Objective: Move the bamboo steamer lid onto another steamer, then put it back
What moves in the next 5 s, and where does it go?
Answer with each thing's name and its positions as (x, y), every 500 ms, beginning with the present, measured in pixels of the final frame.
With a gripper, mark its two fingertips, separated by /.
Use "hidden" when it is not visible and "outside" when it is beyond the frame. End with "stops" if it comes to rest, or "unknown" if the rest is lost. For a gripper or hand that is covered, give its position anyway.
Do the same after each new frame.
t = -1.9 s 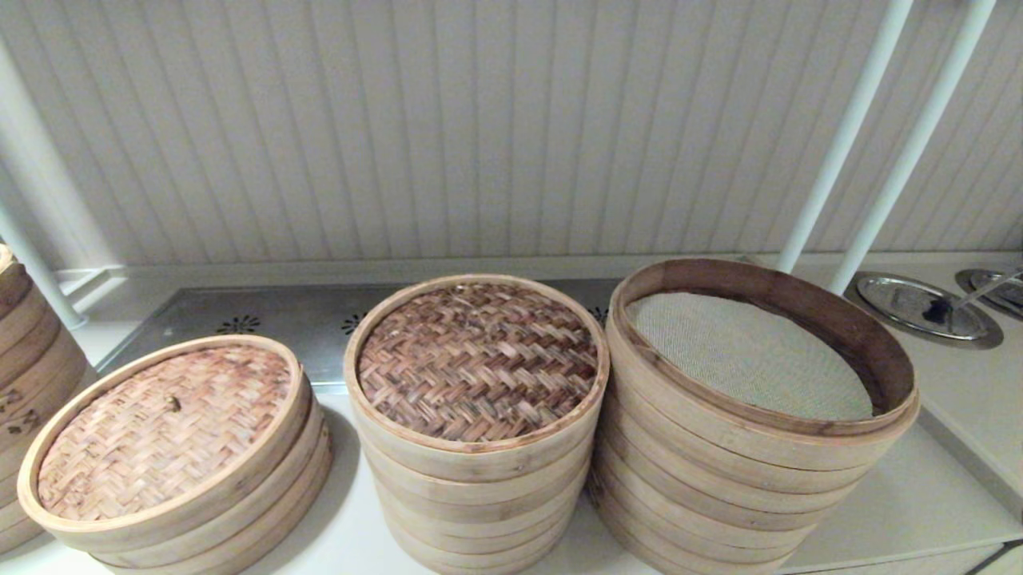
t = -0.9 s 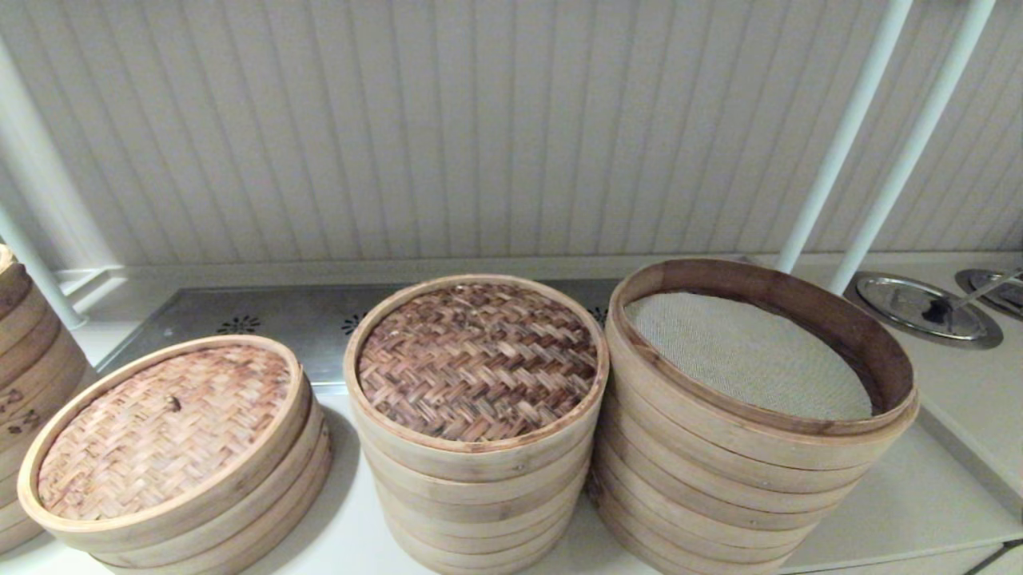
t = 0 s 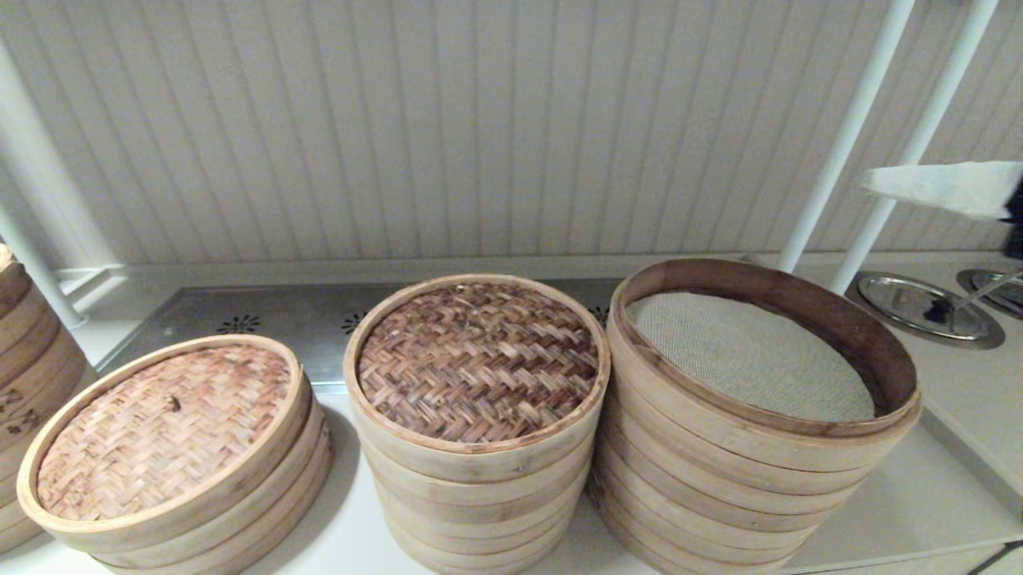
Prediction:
dark woven bamboo steamer lid: (476, 377) (476, 377) (476, 377) (476, 377) (476, 377) (476, 377) (476, 370) (475, 351) (477, 313) (486, 292) (541, 280)
robot's right gripper: (849, 183)/(852, 183) (622, 234)/(625, 233) (493, 304)/(523, 290) (453, 330)/(511, 301) (450, 337)/(502, 311) (473, 324)/(476, 323) (473, 318)/(476, 317) (477, 290)/(479, 289) (489, 252)/(491, 251) (487, 232)/(490, 231) (492, 203)/(495, 202)

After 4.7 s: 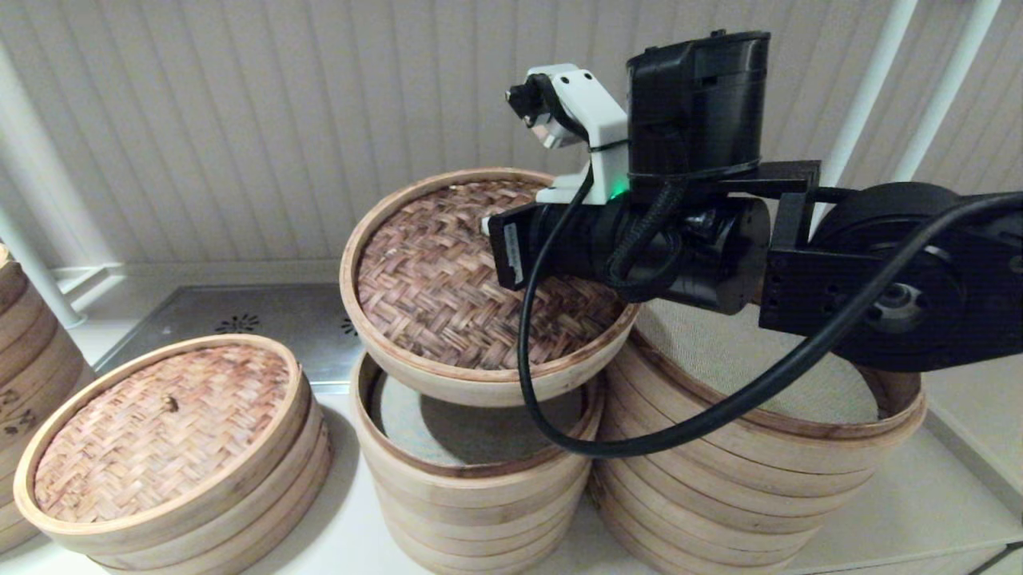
dark woven bamboo steamer lid: (489, 287) (567, 276) (646, 264) (720, 262) (780, 301) (787, 331) (783, 336) stops
robot's right gripper: (485, 223)/(488, 222) (507, 194)/(510, 193) (620, 169)/(623, 168) (711, 195)/(714, 195) (766, 231)/(769, 230) (773, 260)/(776, 260) (763, 269)/(766, 268) (750, 274)/(767, 270) (758, 236)/(822, 224) (888, 208)/(952, 200) outside

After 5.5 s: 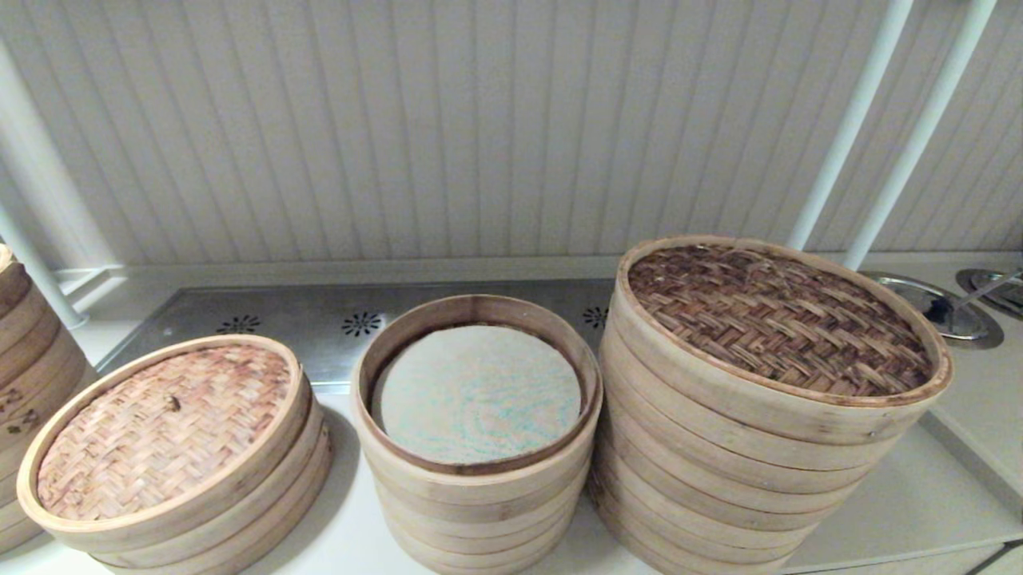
robot's right gripper: outside outside outside outside outside outside outside outside outside outside (983, 266)/(988, 267)

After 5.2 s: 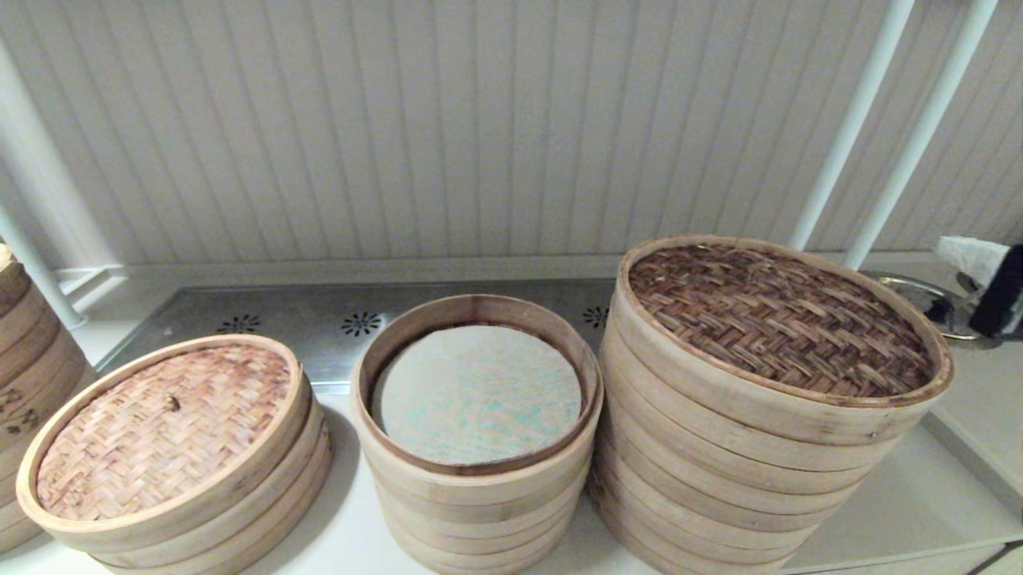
dark woven bamboo steamer lid: (780, 339) (780, 339) (780, 339) (780, 339) (780, 339) (780, 339) (784, 326) (792, 301) (779, 279) (728, 264) (641, 270)
robot's right gripper: (924, 246)/(928, 246) (826, 240)/(856, 239) (764, 260)/(842, 256) (723, 278)/(813, 273) (733, 279)/(790, 276) (758, 279)/(762, 279) (761, 259)/(765, 259) (769, 230)/(772, 230) (766, 199)/(770, 199) (701, 185)/(705, 185) (608, 188)/(612, 188)

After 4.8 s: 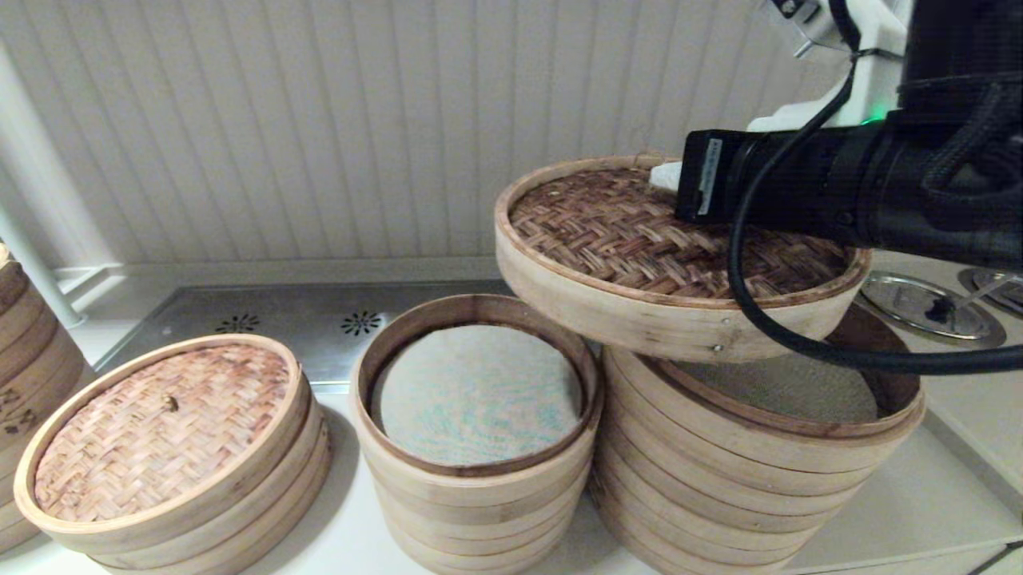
dark woven bamboo steamer lid: (681, 259) (582, 287) (483, 315) (476, 336) (469, 358) (472, 373) stops
robot's right gripper: (652, 175)/(655, 175) (548, 200)/(552, 200) (474, 244)/(477, 243) (457, 285)/(460, 284) (457, 303)/(460, 302) (470, 310)/(473, 309) (474, 317)/(477, 316) (469, 321)/(480, 318) (446, 311)/(505, 296) (506, 234)/(583, 216) (732, 177)/(736, 176)

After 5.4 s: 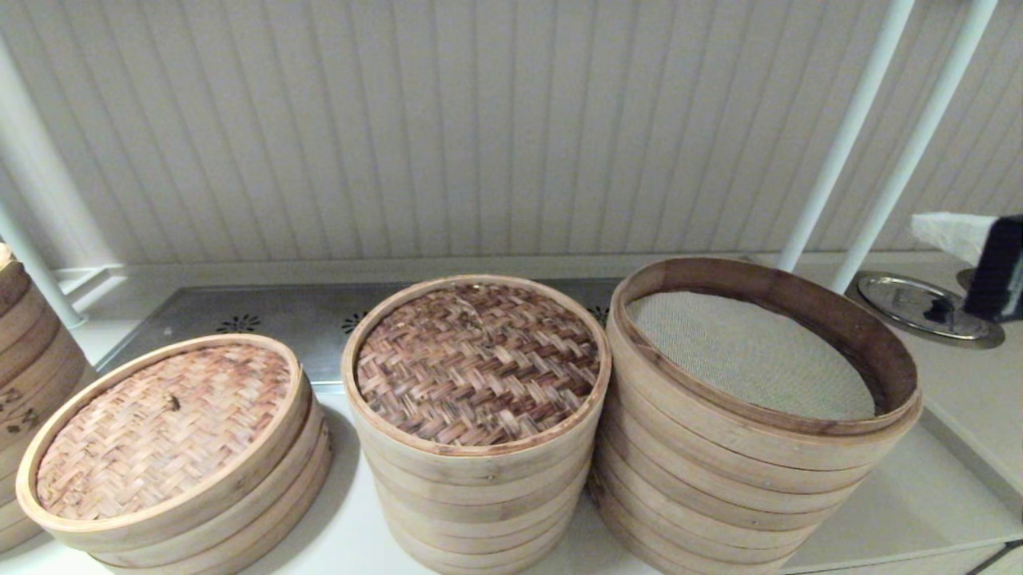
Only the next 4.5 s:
robot's right gripper: (905, 222)/(909, 222) outside outside outside outside outside outside outside stops

